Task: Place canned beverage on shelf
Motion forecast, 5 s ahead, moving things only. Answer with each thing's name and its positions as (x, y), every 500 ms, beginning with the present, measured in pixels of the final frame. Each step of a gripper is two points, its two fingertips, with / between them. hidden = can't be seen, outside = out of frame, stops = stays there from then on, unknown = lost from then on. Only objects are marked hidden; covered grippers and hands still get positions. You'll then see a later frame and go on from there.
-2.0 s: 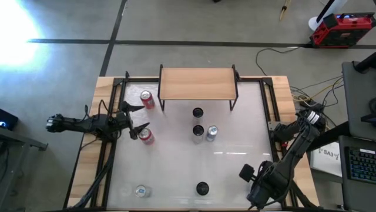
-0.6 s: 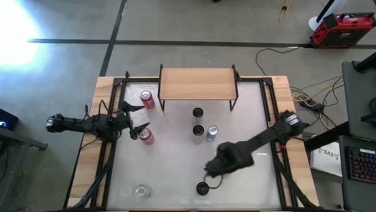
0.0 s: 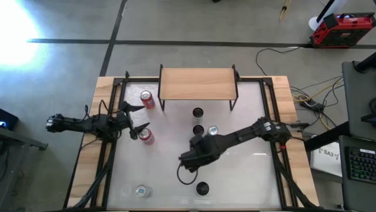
robot's right gripper: (198, 159)/(206, 153) (198, 153)/(203, 145) (201, 154)/(205, 143) (200, 155)/(206, 144) (198, 156)/(205, 146) (198, 157)/(205, 147) (197, 155)/(207, 146) (194, 154)/(206, 144) (197, 142)/(212, 136) (211, 129)/(226, 127) (207, 126)/(222, 126)

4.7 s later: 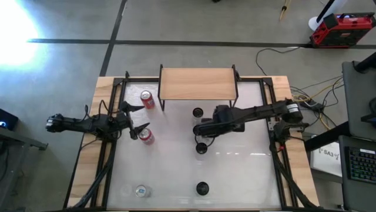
robot's right gripper: (211, 126)/(226, 126) (204, 125)/(218, 126) (203, 127)/(217, 130) (204, 129)/(218, 132) (204, 130)/(218, 134) (203, 128)/(217, 132) (202, 129)/(216, 133) (204, 125)/(219, 130) (205, 126)/(219, 130) (204, 129)/(218, 133) (204, 132)/(217, 134)

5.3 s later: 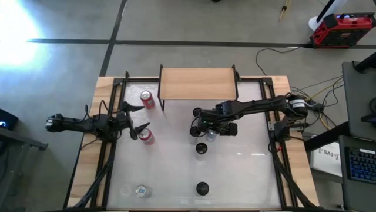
robot's right gripper: (205, 133)/(216, 135) (207, 134)/(217, 135) (212, 126)/(222, 127) (212, 124)/(223, 125) (211, 126)/(222, 126) (211, 129)/(221, 129) (210, 131)/(221, 132) (210, 129)/(220, 129) (210, 129)/(220, 129) (210, 128)/(220, 128) (212, 118)/(223, 118)

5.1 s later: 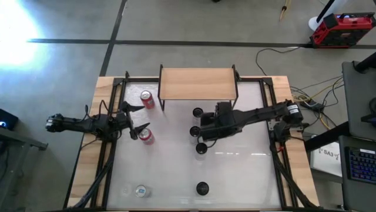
robot's right gripper: (212, 115)/(223, 115) (218, 102)/(228, 102) (223, 87)/(234, 87) (219, 73)/(230, 74) (220, 65)/(230, 66) (221, 60)/(231, 62) (221, 60)/(231, 61) (221, 61)/(231, 63) (219, 65)/(230, 66) (220, 68)/(233, 69) (218, 80)/(231, 80)

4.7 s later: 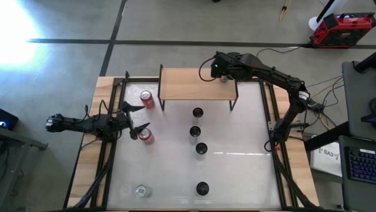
clear jar with black lid: (198, 117) (198, 117) (198, 117) hidden hidden hidden hidden hidden hidden (208, 87) (208, 78)
robot's right gripper: (220, 71)/(233, 72) (218, 89)/(232, 89) (205, 112)/(218, 108) (191, 119)/(203, 114) (190, 118)/(202, 114) (190, 116)/(202, 114) (191, 114)/(200, 113) (195, 111)/(204, 110) (198, 96)/(208, 93) (203, 77)/(214, 76) (203, 70)/(213, 70)

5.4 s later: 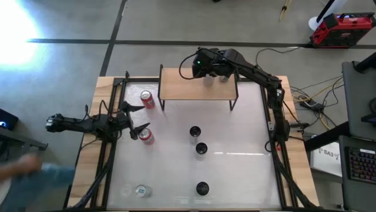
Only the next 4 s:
robot's right gripper: (204, 70)/(214, 69) (203, 70)/(214, 69) (203, 73)/(218, 72) (201, 76)/(217, 77) (201, 82)/(215, 84) (202, 80)/(217, 82) (201, 78)/(216, 80) (201, 74)/(216, 76) (202, 72)/(214, 74)

